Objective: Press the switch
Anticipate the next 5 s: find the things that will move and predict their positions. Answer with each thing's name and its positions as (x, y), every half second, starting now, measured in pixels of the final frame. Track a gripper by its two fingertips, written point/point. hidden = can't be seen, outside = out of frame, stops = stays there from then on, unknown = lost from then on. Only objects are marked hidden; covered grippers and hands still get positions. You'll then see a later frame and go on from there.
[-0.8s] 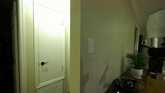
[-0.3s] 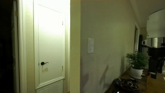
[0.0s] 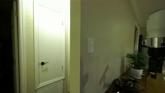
gripper: (159, 73)/(154, 78) (146, 70)/(142, 75) (125, 67)/(122, 72) (122, 67)/(119, 72) (117, 66)/(114, 71) (107, 61)/(104, 64) (98, 55)/(96, 56) (94, 52)/(94, 52) (93, 49)/(93, 49) stops

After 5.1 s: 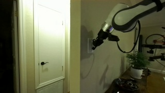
gripper: (93, 49)/(93, 49) (94, 51)/(93, 51) (94, 49)/(94, 49) (93, 48)/(93, 48) (92, 49)/(92, 49) (92, 49)/(92, 49) (92, 49)/(92, 49) (92, 49)/(92, 49) (95, 53)/(95, 53) (108, 58)/(106, 59) (117, 62)/(112, 63)

